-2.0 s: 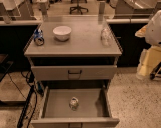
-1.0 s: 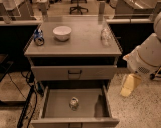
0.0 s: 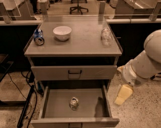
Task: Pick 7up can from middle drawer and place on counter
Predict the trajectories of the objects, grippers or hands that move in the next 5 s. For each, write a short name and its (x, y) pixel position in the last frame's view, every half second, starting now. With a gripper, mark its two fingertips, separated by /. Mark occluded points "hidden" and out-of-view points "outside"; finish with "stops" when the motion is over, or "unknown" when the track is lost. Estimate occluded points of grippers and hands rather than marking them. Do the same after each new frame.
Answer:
robot gripper with yellow fingers: (116, 104)/(117, 69) (111, 111)/(114, 78) (108, 115)/(112, 83) (104, 117)/(110, 88) (100, 117)/(107, 91) (96, 115)/(104, 91) (94, 113)/(102, 90) (88, 114)/(96, 91) (85, 114)/(93, 92) (83, 114)/(91, 93) (78, 113)/(87, 94)

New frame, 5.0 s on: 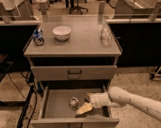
7up can: (74, 104) (74, 104) (74, 104) (74, 104) (74, 104) (74, 104) (74, 104) (74, 103) (74, 103) (75, 103) (77, 102)
robot gripper with yellow fingers: (78, 113)/(87, 94) (76, 112)/(86, 94) (72, 111)/(83, 94) (71, 110)/(81, 93) (69, 109)/(80, 92) (68, 108)/(79, 93) (67, 110)/(78, 95) (68, 106)/(75, 97) (69, 104)/(75, 97) (70, 104)/(76, 97) (72, 102)/(78, 95)

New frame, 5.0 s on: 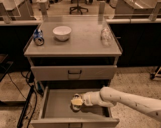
7up can: (77, 102) (78, 101) (81, 100) (81, 96) (83, 88) (82, 88) (82, 88) (86, 77) (87, 70) (88, 69) (89, 67)
robot gripper with yellow fingers: (72, 102)/(78, 95) (73, 101)/(79, 95) (76, 100)/(82, 93) (76, 96)/(82, 89) (76, 88)/(83, 81) (77, 88)/(83, 81) (76, 89)/(83, 81) (79, 78)/(86, 70) (81, 70)/(87, 63) (81, 69)/(88, 62) (82, 67)/(90, 59)

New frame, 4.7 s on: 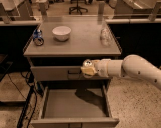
7up can: (88, 69) (90, 65) (91, 62) (92, 57) (93, 52) (94, 45) (95, 40) (95, 37) (95, 31) (93, 29) (92, 31)
robot gripper with yellow fingers: (81, 69)/(88, 61) (83, 66)/(90, 58) (84, 62)/(92, 54) (85, 57)/(93, 49) (85, 52)/(94, 43) (86, 45)/(95, 37) (87, 41)/(96, 33) (87, 37)/(96, 29) (87, 31)/(95, 23) (85, 28)/(93, 21) (85, 30)/(92, 24)

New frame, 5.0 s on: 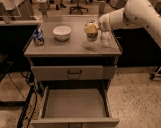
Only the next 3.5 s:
7up can: (92, 31) (91, 33) (90, 36) (89, 38) (89, 39) stops
robot gripper with yellow fingers: (85, 30)/(92, 24) (84, 32)/(91, 26) (84, 35)/(90, 28) (83, 36)/(90, 30) (83, 37)/(90, 31) (83, 37)/(90, 31) (83, 37)/(90, 31) (82, 39)/(91, 31)

